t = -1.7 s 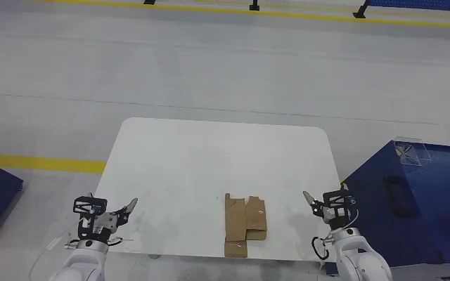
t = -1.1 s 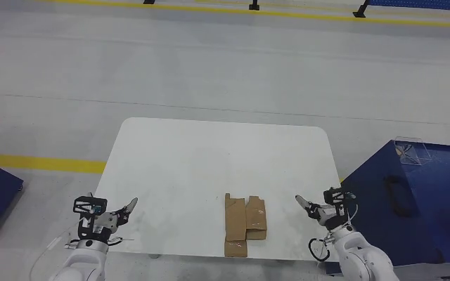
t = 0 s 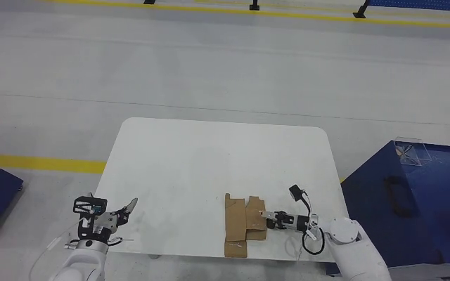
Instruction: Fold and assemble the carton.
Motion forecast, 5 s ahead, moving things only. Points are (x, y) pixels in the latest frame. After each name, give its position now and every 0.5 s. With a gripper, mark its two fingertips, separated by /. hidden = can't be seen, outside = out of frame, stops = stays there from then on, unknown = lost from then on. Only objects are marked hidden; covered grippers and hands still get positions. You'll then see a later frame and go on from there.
brown cardboard carton: (243, 223) (242, 223) (239, 219) (237, 207) (238, 209) (242, 206) (227, 187) (226, 157) (245, 179) (257, 190) (257, 174)
robot's right gripper: (262, 213)/(268, 221) (254, 215)/(258, 219) (252, 203)/(252, 204) (266, 206)/(266, 206) (266, 211)/(265, 210) (283, 198)/(282, 199) (226, 194)/(226, 195) (228, 171)/(229, 171) (279, 170)/(279, 170) (287, 189)/(287, 189) (283, 183)/(282, 183)

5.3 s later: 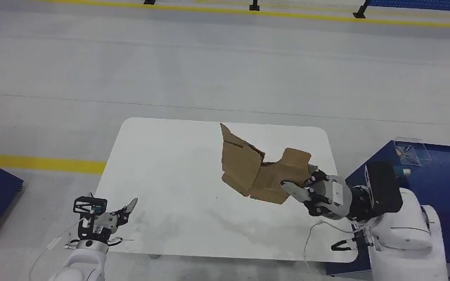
brown cardboard carton: (260, 171) (229, 157) (232, 188) (234, 219) (250, 204) (237, 188) (237, 189) (271, 188) (250, 156) (244, 162) (240, 173)
robot's right gripper: (281, 182)/(281, 181) (258, 174)/(258, 173) (246, 193)/(246, 192) (248, 222)/(248, 221) (270, 214)/(270, 213) (265, 194)/(264, 194) (264, 195)/(264, 195) (274, 178)/(274, 178) (252, 170)/(252, 170) (253, 165)/(252, 166) (269, 176)/(269, 176)

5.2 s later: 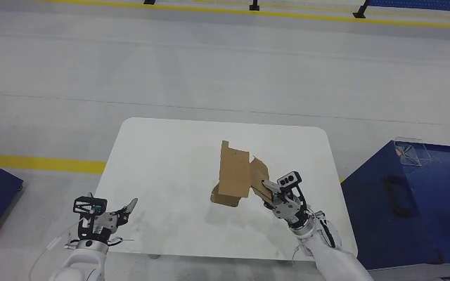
brown cardboard carton: (238, 176) (225, 196) (212, 215) (199, 234) (196, 236) (193, 238) (190, 240) (196, 215) (206, 186) (199, 173) (201, 175)
robot's left gripper: (93, 193)/(138, 199) (93, 193)/(139, 199) (137, 205)/(156, 200) (172, 233)/(169, 222) (183, 242)/(183, 241) (183, 243)/(183, 243) (183, 243)/(183, 243) (189, 226)/(189, 226) (205, 186)/(205, 186) (196, 178)/(196, 178) (205, 186)/(205, 187)
robot's right gripper: (262, 180)/(261, 180) (259, 182)/(259, 182) (243, 196)/(243, 196) (215, 228)/(215, 229) (211, 230)/(211, 230) (220, 224)/(209, 236) (225, 223)/(210, 238) (229, 209)/(217, 215) (230, 207)/(219, 202) (260, 212)/(235, 210) (244, 212)/(226, 207)

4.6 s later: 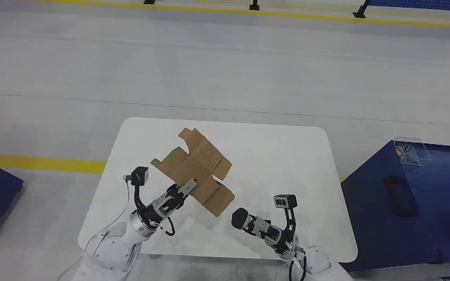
brown cardboard carton: (197, 171) (202, 176) (207, 183) (210, 202) (207, 231) (207, 246) (208, 246) (212, 242) (217, 235) (221, 227) (218, 223)
robot's left gripper: (197, 179)/(197, 179) (205, 187)/(206, 188) (203, 187)/(203, 187) (141, 166)/(123, 162) (183, 182)/(167, 194) (203, 206)/(204, 214) (207, 210)/(211, 216) (198, 201)/(210, 214) (162, 201)/(195, 224) (177, 204)/(209, 225) (197, 206)/(213, 217)
robot's right gripper: (258, 219)/(233, 215) (240, 208)/(224, 204) (223, 204)/(223, 204) (229, 210)/(229, 210) (218, 246)/(218, 246) (217, 259)/(217, 259) (223, 255)/(223, 254) (226, 244)/(226, 244) (242, 227)/(242, 227) (235, 235)/(235, 235) (231, 233)/(231, 233)

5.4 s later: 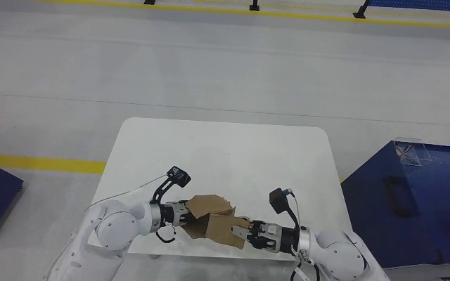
brown cardboard carton: (214, 220) (208, 209) (206, 191) (208, 176) (213, 179) (219, 183) (220, 185) (220, 187) (220, 189) (224, 197) (225, 201)
robot's left gripper: (207, 208)/(207, 208) (208, 198)/(208, 198) (203, 195)/(203, 195) (214, 183)/(214, 183) (225, 197)/(225, 197) (226, 197)/(226, 197) (225, 197)/(225, 197) (226, 199)/(226, 198) (227, 200)/(227, 200) (231, 213)/(231, 212) (229, 213)/(229, 213)
robot's right gripper: (230, 229)/(231, 228) (255, 208)/(263, 195) (256, 207)/(265, 194) (259, 201)/(264, 197) (262, 180)/(280, 178) (240, 197)/(268, 189) (244, 193)/(271, 185) (240, 204)/(268, 190) (240, 199)/(269, 187) (242, 192)/(272, 183) (244, 190)/(273, 183)

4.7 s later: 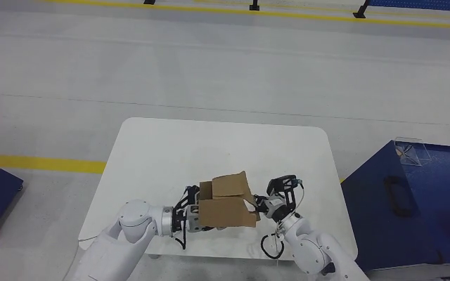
brown cardboard carton: (226, 202) (224, 201) (224, 202) (225, 204) (225, 204) (222, 203) (221, 204) (212, 194) stops
robot's left gripper: (232, 216)/(232, 215) (228, 212)/(228, 211) (230, 212)/(230, 212) (229, 211)/(229, 210) (230, 213)/(230, 213) (226, 211)/(226, 210) (226, 212)/(226, 212) (218, 200)/(218, 200) stops
robot's right gripper: (239, 192)/(269, 183) (252, 186)/(279, 180) (238, 201)/(267, 189) (242, 198)/(270, 187) (237, 201)/(265, 190) (239, 200)/(268, 189) (233, 201)/(262, 189) (247, 200)/(275, 190) (232, 204)/(262, 191) (230, 201)/(260, 189) (238, 179)/(276, 170)

